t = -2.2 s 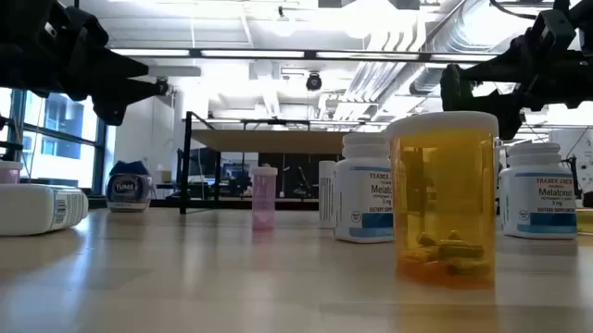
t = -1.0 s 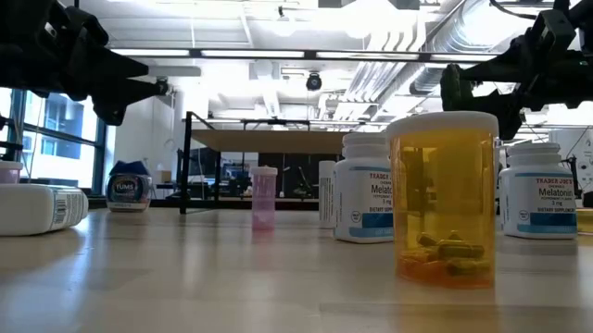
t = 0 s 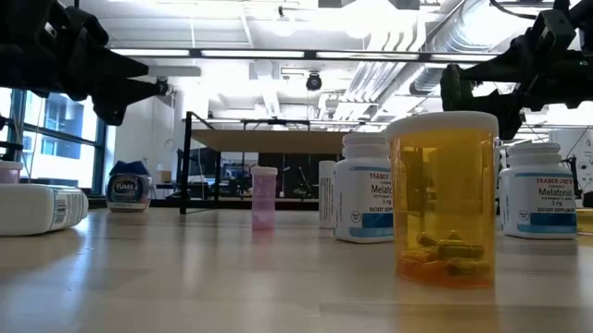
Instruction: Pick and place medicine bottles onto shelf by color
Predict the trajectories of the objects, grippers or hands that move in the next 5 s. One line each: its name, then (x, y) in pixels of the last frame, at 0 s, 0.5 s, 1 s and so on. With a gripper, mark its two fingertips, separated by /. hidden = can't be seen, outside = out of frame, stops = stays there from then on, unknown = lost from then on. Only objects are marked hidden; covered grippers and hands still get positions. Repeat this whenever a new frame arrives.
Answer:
white melatonin bottle: (537, 191) (537, 191) (537, 191) (537, 191) (537, 191) (537, 191) (537, 191) (537, 191) (537, 191) (537, 191) (481, 149)
robot's right gripper: (457, 81)/(451, 106) (457, 80)/(450, 106) (457, 79)/(450, 106) (468, 52)/(457, 82) (467, 37)/(462, 65) (474, 23)/(463, 55) (508, 43)/(483, 71) (539, 103)/(501, 118) (548, 163)/(509, 166) (548, 174)/(523, 175) (481, 108)/(474, 120)

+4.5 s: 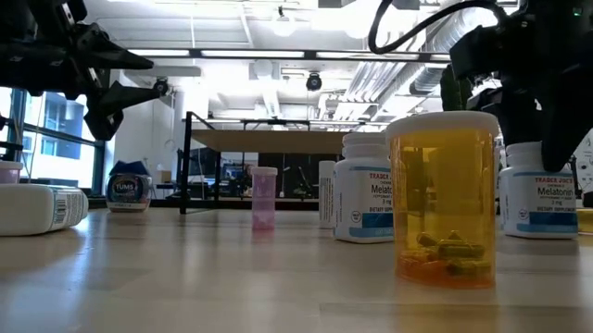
white melatonin bottle: (537, 191) (477, 146) (416, 101) (355, 56) (359, 50) (370, 74) (368, 91) (369, 105) (370, 117) (370, 121) (370, 123)
robot's left gripper: (160, 94)/(154, 68) (160, 94)/(154, 68) (164, 100)/(162, 80) stops
robot's right gripper: (549, 174)/(524, 175) (472, 102)/(466, 114) (382, 43)/(387, 58) (358, 40)/(364, 50) (364, 39)/(369, 44) (371, 68)/(373, 69) (371, 83)/(371, 84) (370, 100)/(370, 103) (370, 113)/(370, 116) stops

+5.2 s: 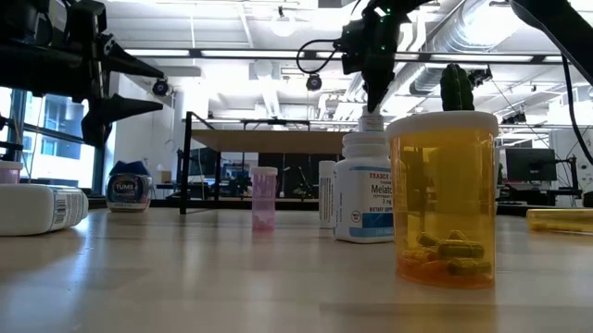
robot's left gripper: (164, 105)/(165, 77) (166, 71)/(165, 44) (150, 34)/(153, 11) (139, 23)/(146, 6) (135, 63)/(140, 59) (142, 87)/(147, 84) (133, 120)/(134, 121) (140, 138)/(132, 141) (136, 157)/(129, 161) (132, 172)/(126, 173) (128, 174)/(125, 175)
robot's right gripper: (370, 112)/(369, 116) (368, 105)/(369, 109) (357, 81)/(359, 85) (347, 31)/(353, 38) (349, 16)/(356, 25) (353, 20)/(360, 29) stops

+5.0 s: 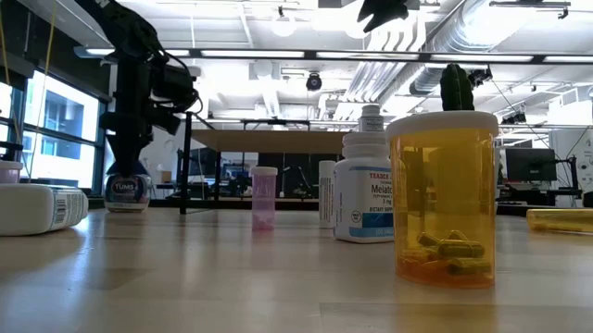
Tums bottle with blue cap: (127, 187) (150, 140) (174, 94) (200, 58) (227, 77) (238, 104) (240, 111) (239, 114) stops
robot's left gripper: (128, 174)/(125, 175) (128, 141)/(127, 140) (162, 81)/(164, 82) (194, 43)/(199, 43) (229, 69)/(232, 69) (237, 99)/(238, 96) (234, 108)/(235, 105) (235, 112)/(236, 109) (241, 111)/(242, 110) (248, 92)/(251, 90) (254, 71)/(257, 60)

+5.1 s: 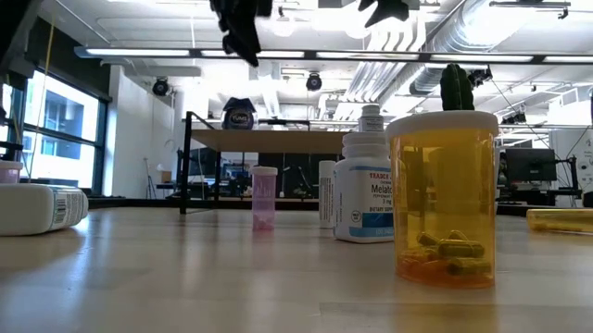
slim white medicine tube: (327, 194) (327, 194) (327, 194) (327, 194) (327, 194) (327, 194) (327, 194) (327, 194) (331, 194) (338, 159) (341, 110)
robot's left gripper: (256, 63)/(258, 51) (243, 53)/(243, 38) (216, 50)/(212, 32) (203, 26)/(198, 8) (198, 20)/(193, 2) (192, 24)/(188, 6) (192, 24)/(188, 6) (192, 25)/(188, 7) (192, 25)/(188, 7) (192, 25)/(188, 7) (192, 30)/(189, 15)
robot's right gripper: (358, 11)/(363, 27) (347, 11)/(357, 27) (326, 37)/(339, 53) (314, 56)/(332, 71) (312, 98)/(334, 108) (315, 148)/(339, 150) (319, 169)/(336, 168) (323, 170)/(336, 169) (331, 173)/(338, 173) (339, 137)/(344, 138) (342, 91)/(347, 94)

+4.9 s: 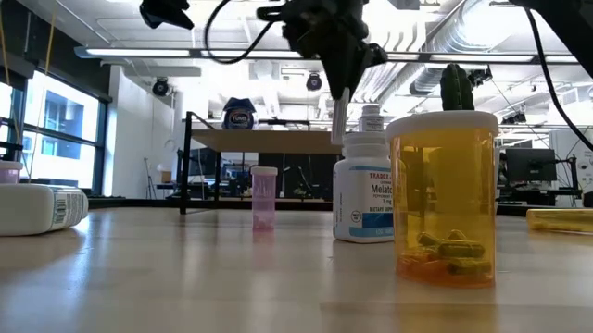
slim white medicine tube: (340, 116) (347, 89) (316, 60) (299, 47) (283, 33) (275, 26) (272, 23) (272, 21) (274, 16) hidden hidden
robot's left gripper: (192, 27)/(189, 11) (192, 32)/(191, 18) (222, 33)/(224, 20) (250, 37)/(251, 27) (268, 34)/(272, 28) (269, 34)/(271, 32) (268, 34)/(271, 33) (270, 33)/(271, 32) (274, 29)/(275, 25) outside outside
robot's right gripper: (341, 98)/(345, 100) (346, 76)/(350, 79) (317, 47)/(321, 52) (287, 20)/(291, 26) (284, 16)/(288, 22) (282, 14)/(286, 20) (279, 9)/(283, 16) (279, 7)/(283, 16) outside/(292, 14) outside outside

